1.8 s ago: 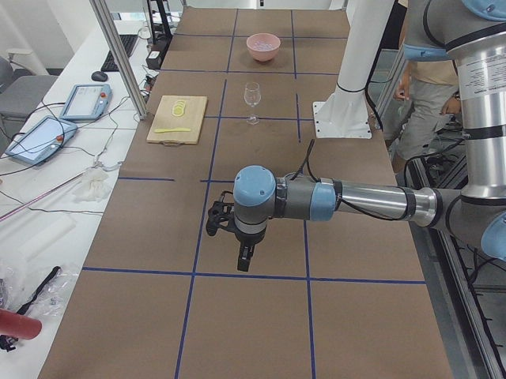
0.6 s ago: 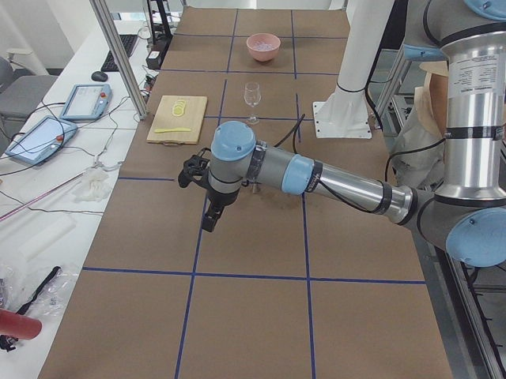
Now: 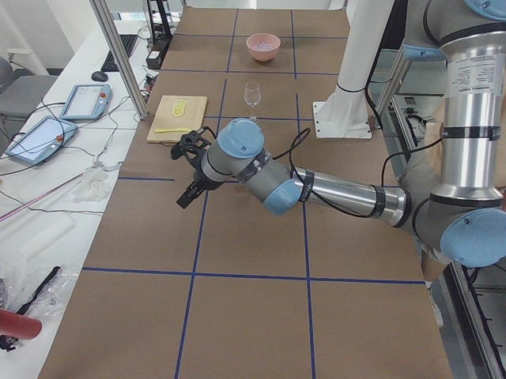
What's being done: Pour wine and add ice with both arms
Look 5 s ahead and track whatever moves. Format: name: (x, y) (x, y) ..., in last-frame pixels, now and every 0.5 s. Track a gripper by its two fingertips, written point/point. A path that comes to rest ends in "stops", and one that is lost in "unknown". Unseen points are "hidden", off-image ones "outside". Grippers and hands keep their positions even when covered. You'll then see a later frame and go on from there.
steel jigger: hidden hidden hidden (255, 181) (255, 181) (255, 181) (255, 181) (255, 181) (255, 181) (254, 175) (253, 169)
robot's left gripper: (183, 203)/(203, 183) (188, 171)/(206, 154) (214, 157)/(224, 139) (232, 162)/(238, 145) (243, 176)/(248, 159) (248, 184)/(252, 168) (249, 186)/(252, 173) (250, 187)/(251, 178) (250, 187)/(251, 181) (250, 185)/(250, 182) (249, 181)/(250, 176)

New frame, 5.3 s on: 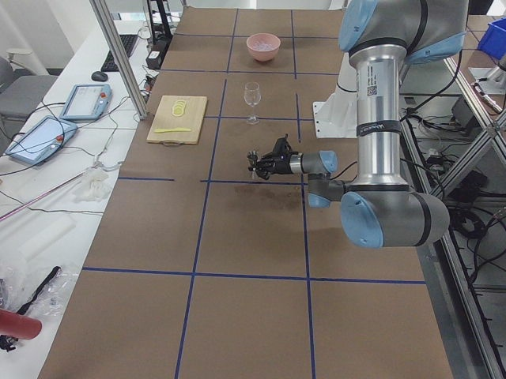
steel jigger: (253, 164) (249, 143) (243, 124) (241, 109) (240, 96) (241, 91) (244, 89) (245, 88) (244, 86) (244, 84) (244, 82)
robot's left gripper: (248, 169)/(250, 166) (244, 146)/(247, 143) (237, 127)/(240, 125) (233, 107)/(236, 106) (234, 97)/(236, 96) (236, 93)/(239, 93) (239, 91)/(241, 93) (240, 89)/(242, 91) (239, 87)/(241, 90) (238, 83)/(240, 87) (238, 80)/(239, 84)

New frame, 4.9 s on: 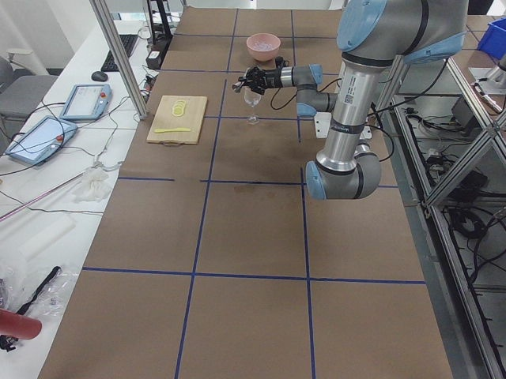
steel jigger: (244, 82) (244, 81) (245, 80) (246, 83) (248, 95) (249, 112) (249, 128) (246, 148) (243, 166) (241, 170) (242, 174)
robot's left gripper: (238, 81)/(239, 85) (238, 78)/(239, 82) (241, 77)/(242, 81) (241, 80)/(242, 82) (241, 91)/(244, 92) (244, 109)/(247, 108) (245, 129)/(248, 127) (241, 148)/(244, 145) (238, 171)/(240, 167) (235, 175)/(237, 172) (238, 178)/(240, 174)

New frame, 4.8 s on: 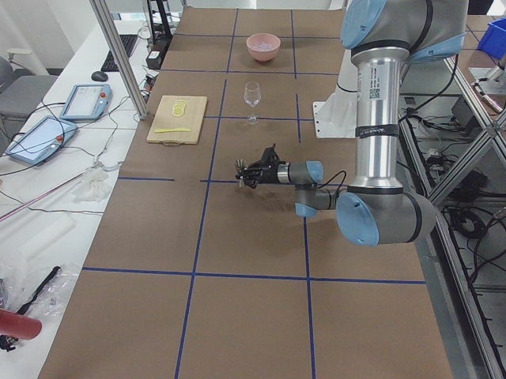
steel jigger: (240, 173) (244, 174) (248, 176) (251, 177) (254, 178) (254, 178) (254, 178) (254, 178) (254, 178) hidden hidden
robot's left gripper: (236, 177)/(237, 173) (241, 178)/(243, 174) (245, 180)/(247, 176) (246, 180)/(247, 177) (249, 181)/(251, 176) (248, 184)/(254, 172) (245, 177)/(250, 161) (243, 165)/(249, 148) (221, 159)/(233, 145) (182, 170)/(199, 160) (145, 197)/(169, 188)

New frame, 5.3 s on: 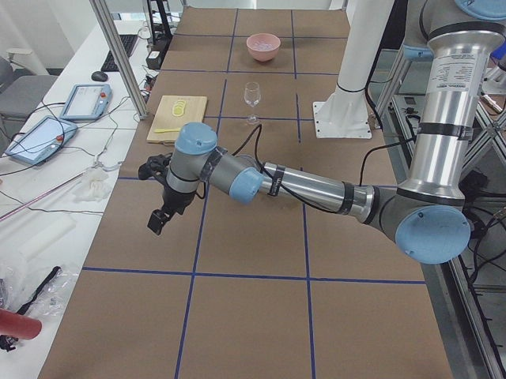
clear ice cube: (263, 47) (263, 47) (263, 47) (263, 47) (263, 47) (263, 47) (262, 46) (260, 46) (257, 46) (255, 48) (256, 58)
robot's left gripper: (158, 234)/(179, 216) (213, 270)/(221, 243) (228, 262)/(233, 233) (222, 252)/(229, 224) (220, 247)/(228, 219) (219, 244)/(228, 217) (220, 244)/(228, 217) (220, 244)/(228, 217) (219, 244)/(228, 217) (219, 244)/(227, 216) (223, 251)/(231, 223)
robot's right gripper: (251, 1)/outside (251, 1)/outside (250, 3)/outside (252, 20)/(251, 15) (260, 37)/(259, 31) (263, 45)/(262, 39) (264, 49)/(263, 44) (264, 48)/(263, 47) (261, 47)/(261, 46) (253, 49)/(253, 47) (257, 59)/(256, 57)

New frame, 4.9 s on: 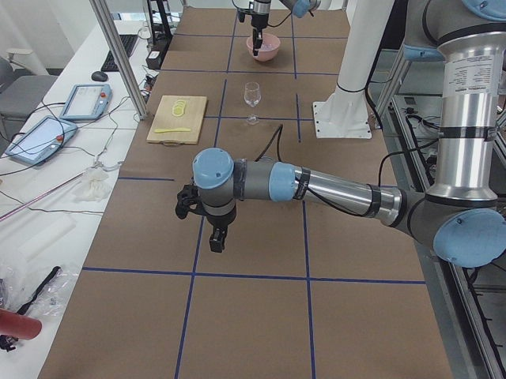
clear ice cube: (255, 55) (256, 69) (257, 77) (256, 80) (256, 84) (254, 91) (253, 97) stops
robot's left gripper: (221, 248)/(229, 221) (230, 264)/(237, 236) (234, 268)/(241, 240) (235, 269)/(241, 240) (235, 269)/(242, 241) (236, 270)/(242, 241) (236, 274)/(242, 245) (237, 283)/(243, 254) (234, 279)/(241, 250) stops
robot's right gripper: (255, 57)/(255, 55) (258, 69)/(257, 67) (256, 79)/(255, 77) (255, 82)/(254, 80) (255, 83)/(254, 81) (256, 85)/(254, 77) (249, 73)/(247, 64) (238, 44)/(234, 35) (246, 16)/(243, 7) (260, 11)/(260, 3) (265, 14)/(265, 7)

